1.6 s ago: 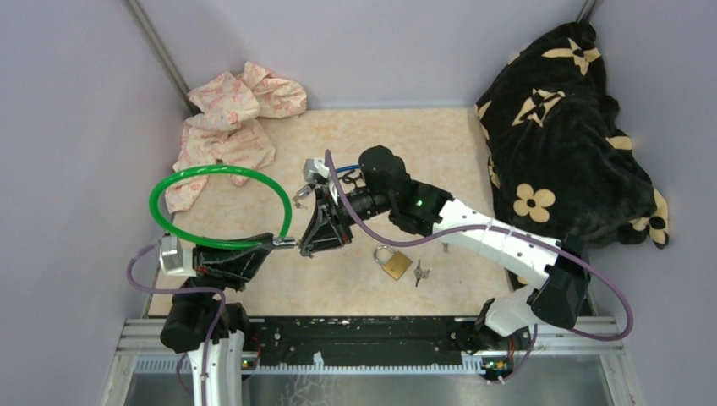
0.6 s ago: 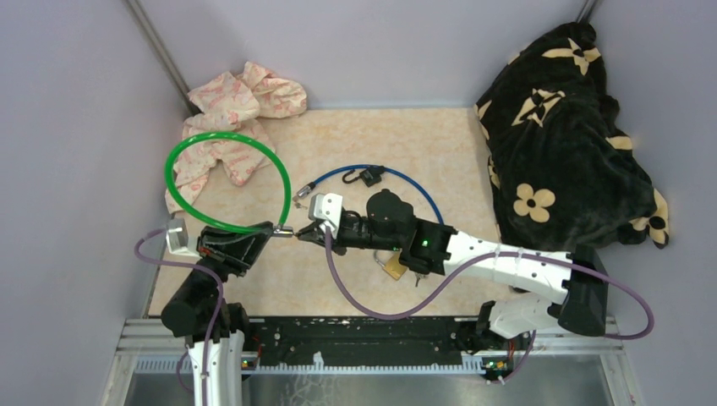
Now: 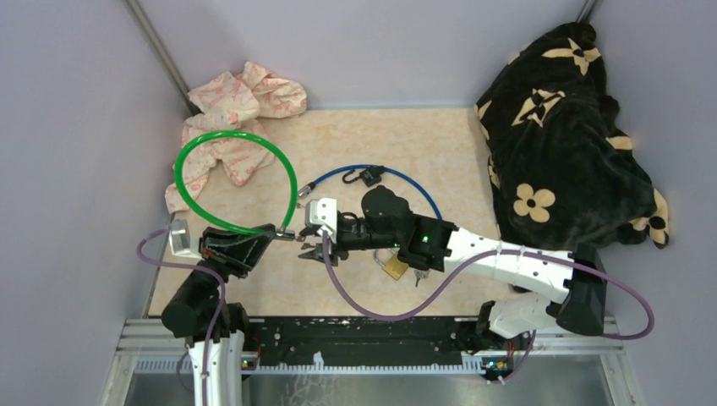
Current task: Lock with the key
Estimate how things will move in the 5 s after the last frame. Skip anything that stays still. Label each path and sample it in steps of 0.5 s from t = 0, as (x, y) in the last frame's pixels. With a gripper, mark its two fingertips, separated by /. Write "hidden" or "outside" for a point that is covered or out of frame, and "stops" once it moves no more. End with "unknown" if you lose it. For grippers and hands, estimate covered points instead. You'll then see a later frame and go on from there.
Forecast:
green cable lock: (236, 184) (242, 185) (246, 186) (242, 182) (230, 176) (222, 202) (263, 190) (283, 238) stops
silver cable lock keys: (301, 239) (303, 244) (310, 248) (329, 253) (351, 254) (355, 236) (358, 233) (344, 235) (282, 234) (270, 255) (270, 255)
robot's left gripper: (271, 226)/(272, 228) (271, 227)/(272, 229) (273, 228)/(273, 230) (270, 222)/(271, 224) (258, 211)/(259, 210) (213, 206)/(218, 208) (242, 224)/(246, 226) (255, 247)/(258, 276) (198, 208)/(239, 221) (199, 213)/(233, 208) (216, 221)/(243, 213)
robot's right gripper: (298, 254)/(299, 234) (293, 243)/(294, 232) (295, 240)/(295, 238) (337, 254)/(337, 253) (343, 241)/(343, 240) (349, 225)/(350, 224) (356, 225)/(357, 224) (338, 234)/(338, 233) (273, 239)/(284, 227) (320, 205)/(340, 191) (318, 221)/(339, 208)

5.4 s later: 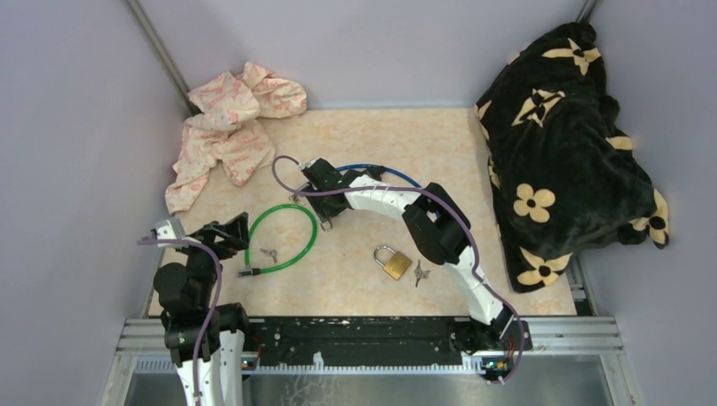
small brass padlock: (329, 215) (333, 218) (339, 219) (336, 207) (329, 206) (324, 205) (321, 221) (328, 245) (326, 252) stops
small silver padlock keys: hidden (323, 205) (337, 206) (337, 195) (331, 195) (327, 200) (329, 226) (339, 256) (336, 261) hidden hidden
robot's left gripper: (217, 221)/(243, 212) (233, 213)/(256, 214) (295, 214)/(305, 244) (326, 216)/(326, 236) (321, 210)/(323, 219) (321, 206)/(321, 206) (318, 223)/(318, 223) (323, 243)/(323, 243) (321, 247)/(321, 247) (322, 247)/(322, 247) (320, 239)/(323, 262)
robot's right gripper: (324, 217)/(339, 207) (332, 215)/(338, 211) (339, 213)/(346, 212) (337, 202)/(343, 203) (328, 204)/(335, 204) (329, 195)/(334, 194) (350, 217)/(367, 195) (348, 262)/(344, 228) (330, 268)/(319, 241) (321, 261)/(320, 258) (330, 260)/(329, 257)

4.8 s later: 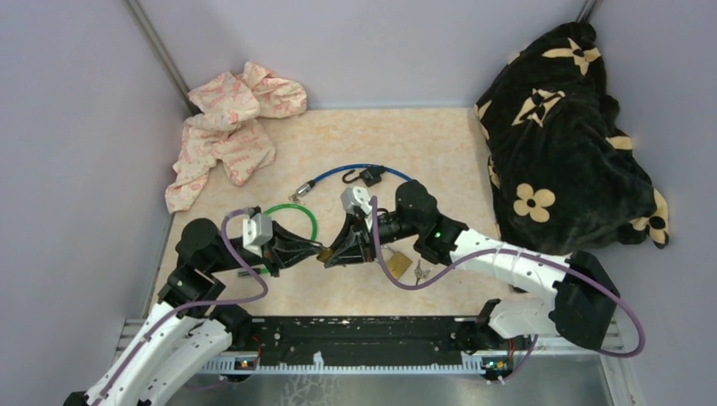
small brass padlock: (324, 253) (332, 252) (332, 254) (331, 254) (331, 253) (321, 235) (308, 230) (300, 232) (297, 232) (292, 228) (297, 226)
small silver padlock keys: hidden (354, 264) hidden (348, 262) (348, 262) (337, 241) (324, 232) (317, 232) hidden hidden hidden
robot's left gripper: (322, 248)/(322, 249) (319, 237)/(322, 266) (327, 246)/(328, 257) (326, 250)/(326, 253) (326, 253)/(326, 253) (313, 233)/(313, 233) (288, 231)/(288, 231) (285, 235)/(285, 235) (285, 236)/(285, 236) (284, 231)/(284, 231) (286, 223)/(286, 223)
robot's right gripper: (324, 259)/(323, 256) (336, 259)/(336, 256) (334, 258)/(334, 255) (334, 259)/(334, 256) (334, 259)/(334, 256) (329, 267)/(329, 228) (320, 250)/(319, 215) (300, 241)/(297, 223) (296, 240)/(295, 235) (287, 234)/(286, 230) (283, 229)/(283, 226)

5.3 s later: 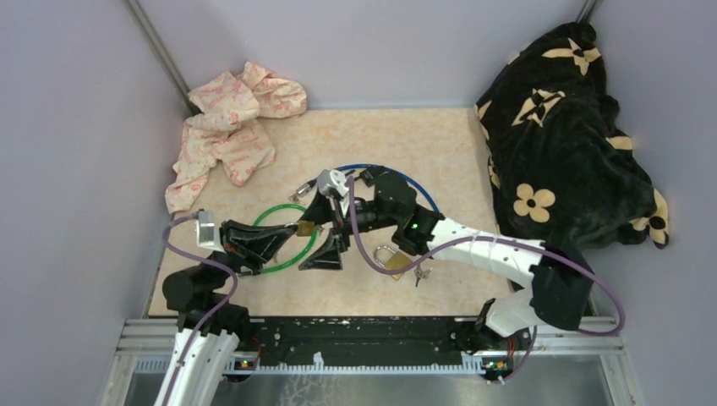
small brass padlock: (303, 228) (306, 236) (307, 238) (307, 239) (306, 234) (312, 250) (320, 274) (323, 285) stops
small silver padlock keys: (318, 231) (322, 238) (323, 241) (323, 241) (345, 245) (353, 259) (352, 277) (360, 289) stops
robot's left gripper: (292, 226)/(292, 226) (297, 236)/(297, 236) (297, 236)/(297, 236) (297, 237)/(297, 237) (296, 235)/(296, 235) (305, 242)/(305, 242) (318, 283)/(319, 282) (303, 269)/(318, 259) (286, 246)/(298, 234) (281, 240)/(292, 230) (280, 240)/(291, 229)
robot's right gripper: (299, 263)/(293, 227) (327, 249)/(327, 230) (319, 244)/(319, 236) (318, 246)/(318, 240) (328, 240)/(328, 239) (353, 253)/(354, 252) (353, 283)/(354, 282) (349, 267)/(371, 255) (387, 175)/(416, 164) (366, 181)/(389, 170) (366, 184)/(378, 178)

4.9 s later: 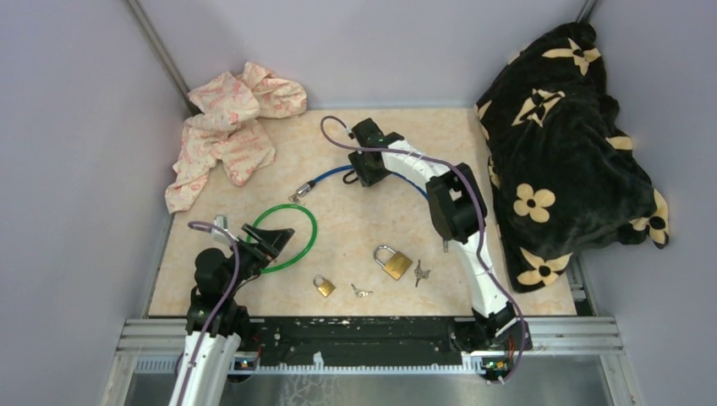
black padlock: (365, 176) (364, 188) (332, 196) (309, 211) (302, 218) (297, 209) (307, 220) (308, 228) (310, 234) (319, 235) (318, 235)
black-headed key: hidden hidden hidden hidden hidden (316, 199) (332, 216) (335, 227) hidden hidden hidden
robot's left gripper: (280, 240)/(291, 229) (281, 237)/(291, 227) (277, 197)/(297, 229) (280, 198)/(290, 226) (286, 208)/(290, 225) (285, 210)/(285, 210) (297, 225)/(297, 225) (299, 232)/(299, 232) (298, 230)/(299, 240) (298, 232)/(301, 241) (302, 239)/(302, 243)
robot's right gripper: (366, 185)/(381, 177) (369, 199)/(381, 193) (340, 202)/(352, 192) (317, 218)/(329, 206) (308, 227)/(320, 214) (296, 231)/(318, 202) (329, 242)/(335, 208) (314, 247)/(311, 227) (310, 241)/(309, 233) (323, 245)/(323, 236) (321, 244)/(321, 235)

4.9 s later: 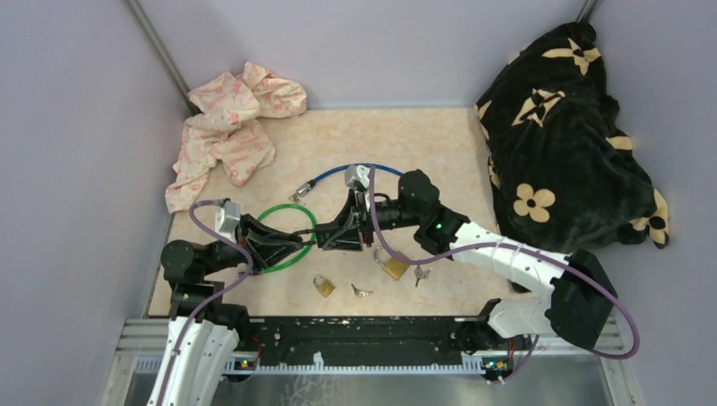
black padlock: (318, 236) (316, 233) (313, 223) (310, 214) (312, 210) (311, 204) (313, 208) (320, 234) (322, 246) (321, 249) (318, 239)
black-headed key: hidden hidden hidden hidden hidden hidden hidden (345, 238) (345, 243) (345, 247) (384, 220)
robot's left gripper: (301, 239)/(302, 243) (303, 241)/(303, 241) (307, 232)/(307, 232) (305, 220)/(305, 220) (309, 216)/(309, 216) (309, 211)/(309, 211) (313, 211)/(313, 211) (310, 237)/(310, 237) (311, 252)/(311, 252) (310, 251)/(310, 251) (308, 243)/(308, 243)
robot's right gripper: (322, 244)/(322, 235) (317, 243)/(316, 234) (308, 234)/(308, 225) (304, 224)/(304, 215) (306, 220)/(307, 212) (304, 215)/(305, 207) (306, 214)/(306, 206) (320, 253)/(315, 222) (342, 248)/(342, 229) (342, 251)/(341, 244) (365, 229)/(365, 228)

